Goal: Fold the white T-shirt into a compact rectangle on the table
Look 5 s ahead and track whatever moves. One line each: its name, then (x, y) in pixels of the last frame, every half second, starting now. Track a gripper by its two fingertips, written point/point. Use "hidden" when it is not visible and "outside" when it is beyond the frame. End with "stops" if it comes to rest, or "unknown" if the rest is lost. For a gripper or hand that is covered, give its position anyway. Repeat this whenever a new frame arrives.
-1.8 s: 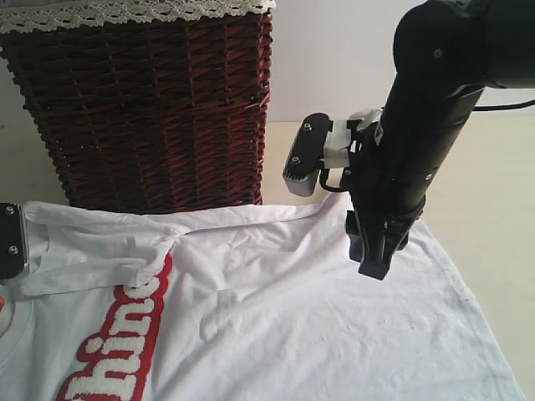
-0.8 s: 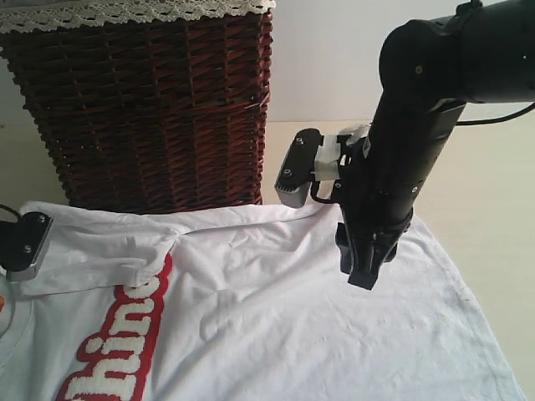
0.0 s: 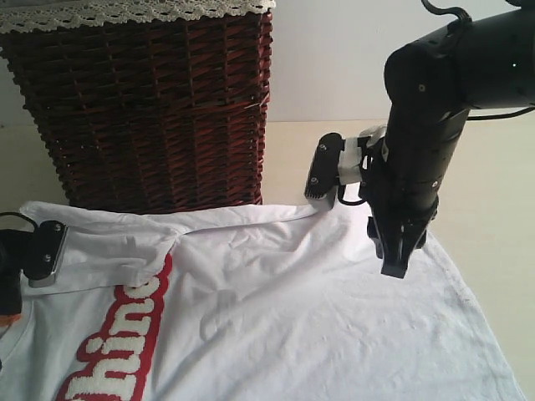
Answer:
white T-shirt with red lettering: (251, 311) (251, 311) (249, 309) (249, 309) (249, 309) (249, 309) (249, 309) (249, 309) (249, 304) (244, 280) (235, 245)
robot's left gripper: (29, 309)/(9, 368) (40, 309)/(22, 367) (33, 337)/(31, 342) (33, 337)/(31, 341) (33, 337)/(31, 341) (33, 337)/(31, 341) (33, 337)/(31, 341) (33, 337)/(31, 341) (31, 324)/(30, 329) (1, 228)/(1, 233) outside
robot's right gripper: (384, 261)/(387, 232) (389, 254)/(394, 226) (396, 285)/(398, 257) (425, 338)/(420, 287) (428, 325)/(421, 271) (419, 330)/(413, 283) (418, 352)/(412, 306) (414, 337)/(411, 320) (407, 310)/(407, 308) (454, 205)/(454, 202) (488, 119)/(489, 116)

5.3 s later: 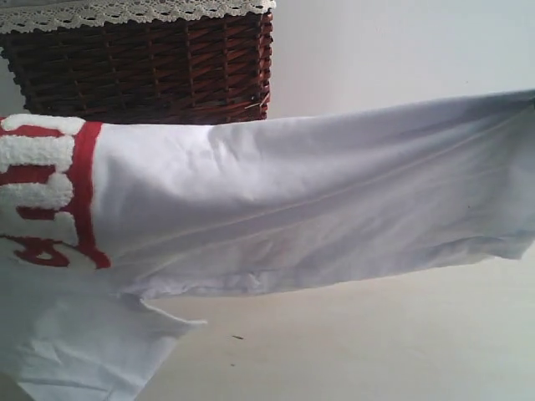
white T-shirt with red lettering: (230, 224) (259, 305) (227, 297) (228, 299) (229, 301) (229, 301) (229, 301) (231, 300) (232, 298) (247, 286) (247, 288)
robot's left gripper: outside outside (33, 206)/(38, 217) (23, 171)/(41, 188) (53, 316)/(54, 318) outside outside outside outside (130, 219)/(130, 222) (141, 179)/(156, 205)
robot's right gripper: outside outside (422, 220)/(426, 214) (449, 178)/(471, 158) (412, 240)/(413, 239) (407, 254)/(407, 254) stops

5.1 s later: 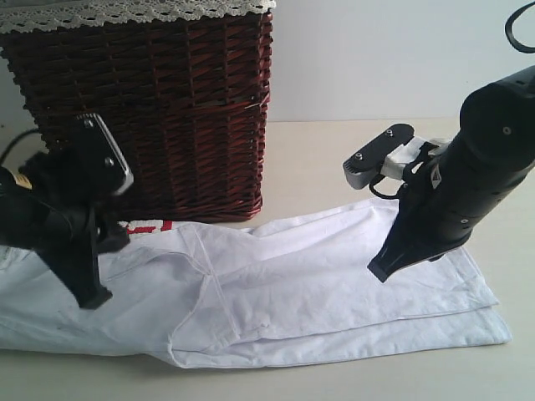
white T-shirt with red lettering: (247, 289) (247, 284) (246, 284) (246, 284) (246, 284) (241, 283) (239, 283) (239, 283) (244, 285) (249, 286) (232, 284)
robot's left gripper: (145, 229)/(149, 238) (158, 293)/(159, 294) (159, 203)/(159, 203) (40, 227)/(41, 227) (92, 293)/(93, 293) (59, 301)/(59, 301) (8, 258)/(18, 253) outside/(8, 265) (7, 288)/(46, 258) (55, 289)/(59, 286) outside
robot's right gripper: (403, 257)/(403, 257) (404, 259)/(404, 258) (403, 258)/(404, 258) (411, 267)/(411, 267) (413, 274)/(413, 274) (414, 276)/(414, 276) (412, 278)/(412, 278) (403, 281)/(403, 281) (394, 290)/(394, 289) (394, 290)/(394, 289) (392, 284)/(392, 284)

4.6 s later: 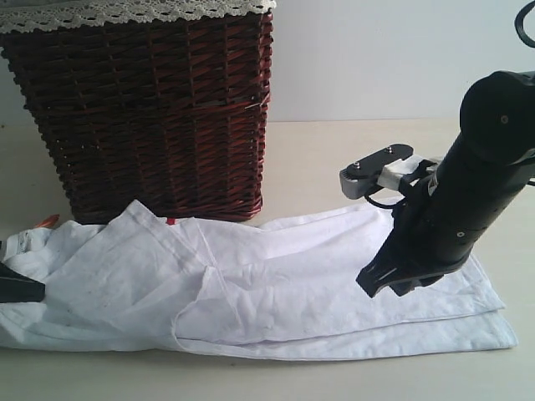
white T-shirt with red lettering: (250, 286) (227, 284) (220, 290) (255, 312) (255, 312) (255, 312) (254, 312) (254, 311) (256, 312) (247, 312) (241, 309)
robot's left gripper: (55, 291)/(59, 287) outside (185, 179)/(188, 174) (281, 209)/(301, 202) (188, 305)/(209, 316) (185, 334)/(206, 345) (189, 339)/(210, 348) (184, 363)/(205, 372) (211, 268)/(234, 272) (183, 299)/(207, 302) (149, 275)/(172, 272)
robot's right gripper: (394, 290)/(394, 289) (389, 279)/(389, 279) (403, 185)/(403, 185) (418, 199)/(419, 199) (362, 273)/(369, 273) (346, 303)/(382, 302) (354, 303)/(358, 303) (370, 262)/(378, 260) (342, 260)/(344, 260) (321, 339)/(321, 339) (317, 310)/(318, 310)

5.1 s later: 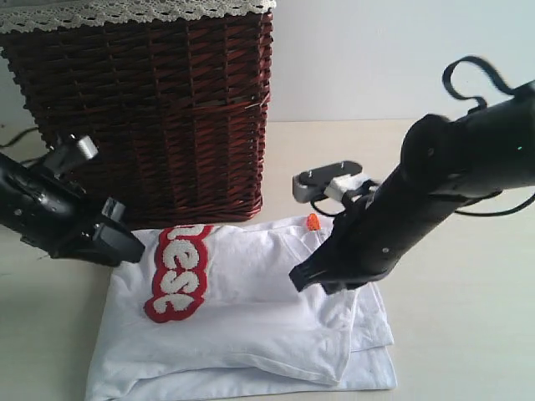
robot's left gripper: (145, 259)/(167, 256) (109, 233)/(117, 232) (25, 240)/(26, 241) outside outside outside outside outside outside stops
robot's right gripper: (324, 294)/(324, 294) (393, 209)/(393, 209) (517, 255)/(517, 254) outside outside outside outside outside outside outside outside

